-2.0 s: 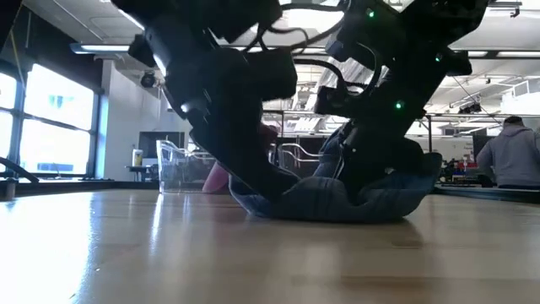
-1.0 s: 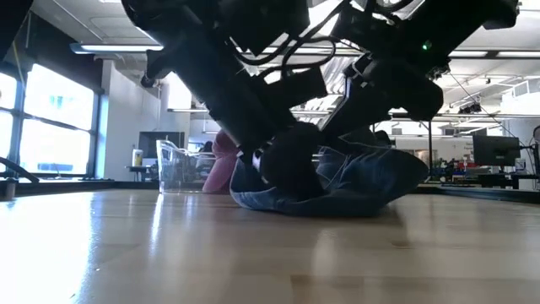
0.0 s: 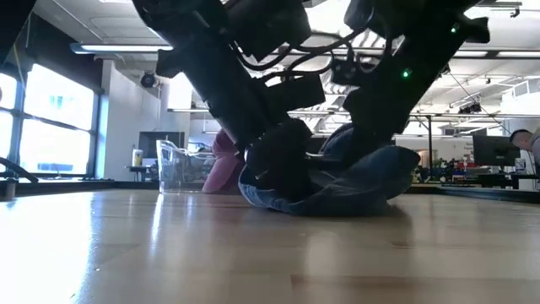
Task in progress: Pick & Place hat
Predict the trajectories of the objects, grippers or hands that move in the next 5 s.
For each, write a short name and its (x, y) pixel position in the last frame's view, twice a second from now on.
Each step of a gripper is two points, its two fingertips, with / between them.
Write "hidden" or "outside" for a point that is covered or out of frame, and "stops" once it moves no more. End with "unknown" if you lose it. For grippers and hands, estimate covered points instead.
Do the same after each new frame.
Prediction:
blue denim baseball cap: (331, 182) (336, 185) (334, 185) (348, 190) (366, 189) (375, 188) (372, 188) (369, 188) (364, 187) stops
robot's left gripper: (302, 204)/(311, 217) (291, 166)/(302, 173) (278, 180)/(289, 193) (273, 186)/(282, 199) (278, 161)/(288, 175) (283, 145)/(293, 157) (283, 154)/(291, 167) (312, 163)/(325, 177) (319, 182)/(330, 197) (327, 172)/(337, 186) (332, 203)/(342, 217)
robot's right gripper: (343, 162)/(344, 161) (353, 191)/(354, 191) (352, 158)/(352, 160) (400, 203)/(399, 203) (411, 184)/(411, 184) (339, 189)/(339, 187) (341, 178)/(342, 178) (394, 202)/(393, 202) (362, 165)/(362, 165) (379, 199)/(378, 198) (357, 174)/(357, 174)

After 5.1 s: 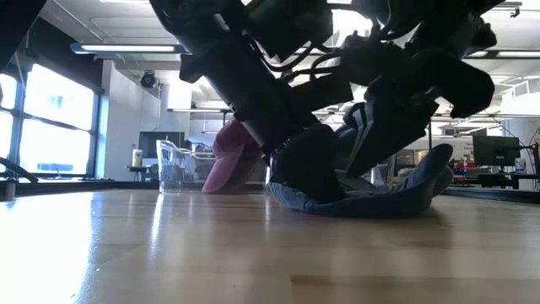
blue denim baseball cap: (361, 186) (354, 186) (354, 186) (358, 186) (368, 186) (378, 187) (378, 187) (382, 183) (390, 178) (397, 172) (399, 167)
robot's left gripper: (331, 204)/(340, 218) (313, 192)/(319, 205) (318, 182)/(321, 197) (297, 163)/(299, 170) (278, 193)/(282, 198) (293, 172)/(297, 179) (246, 177)/(245, 183) (240, 187)/(241, 192) (270, 158)/(268, 161) (349, 143)/(350, 143) (371, 228)/(371, 228)
robot's right gripper: (355, 183)/(355, 183) (343, 179)/(343, 179) (358, 110)/(358, 110) (365, 160)/(365, 160) (420, 207)/(420, 207) (394, 169)/(394, 169) (354, 125)/(343, 129) (389, 192)/(359, 184) (392, 195)/(390, 194) (395, 169)/(394, 169) (410, 128)/(410, 128)

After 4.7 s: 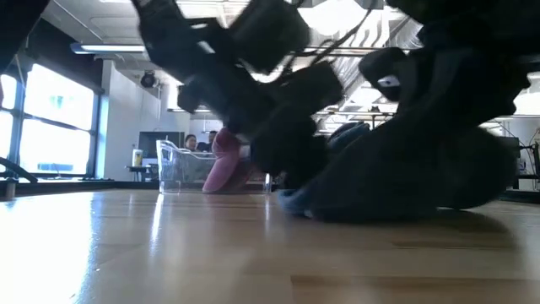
blue denim baseball cap: (400, 170) (398, 165) (403, 136) (329, 56) (323, 92) (316, 148) (322, 153) stops
robot's left gripper: (354, 213)/(355, 214) (345, 201)/(345, 201) (254, 150)/(254, 150) (238, 157)/(238, 157) (241, 153)/(241, 153) (237, 158)/(237, 158) (237, 158)/(237, 158) (240, 154)/(240, 154) (244, 149)/(244, 149) (242, 152)/(242, 152) (236, 159)/(236, 159)
robot's right gripper: (397, 152)/(396, 152) (421, 140)/(420, 140) (371, 92)/(370, 92) (323, 12)/(323, 12) (304, 42)/(304, 42) (295, 100)/(295, 100) (316, 127)/(318, 125) (315, 76)/(324, 80) (310, 107)/(327, 110) (316, 122)/(319, 122) (315, 106)/(316, 106)

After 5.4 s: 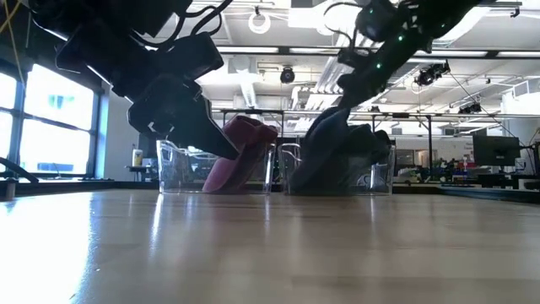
robot's right gripper: (336, 113)/(337, 113) (328, 84)/(329, 86) (346, 146)/(346, 146) (344, 136)/(344, 136) (352, 145)/(352, 144) (352, 153)/(352, 152) (349, 125)/(351, 127) (372, 136)/(373, 136) (375, 152)/(375, 152) (367, 116)/(370, 117) (337, 132)/(338, 132)

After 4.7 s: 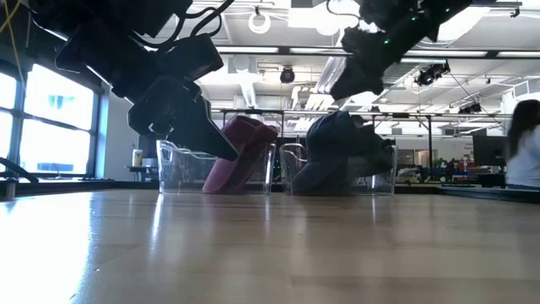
robot's left gripper: (237, 158)/(237, 158) (237, 158)/(237, 158) (227, 153)/(227, 153) (191, 42)/(191, 42) (163, 73)/(163, 73) (143, 89)/(143, 89) (139, 96)/(139, 96) (139, 96)/(139, 96) (139, 96)/(139, 96) (139, 96)/(139, 96) (133, 69)/(133, 69)
robot's right gripper: (334, 95)/(336, 99) (349, 148)/(350, 148) (340, 102)/(340, 102) (370, 55)/(369, 55) (428, 14)/(426, 15) (427, 28)/(426, 29) (445, 28)/(444, 28) (440, 59)/(440, 59) (417, 78)/(417, 79) stops

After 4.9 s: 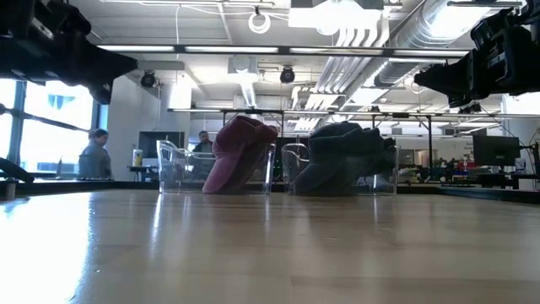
robot's left gripper: (136, 68)/(136, 68) (122, 67)/(122, 67) (126, 71)/(126, 71) stops
robot's right gripper: (416, 80)/(416, 80) (416, 80)/(416, 80) (416, 80)/(416, 80) (421, 75)/(421, 75) (440, 65)/(439, 66) stops

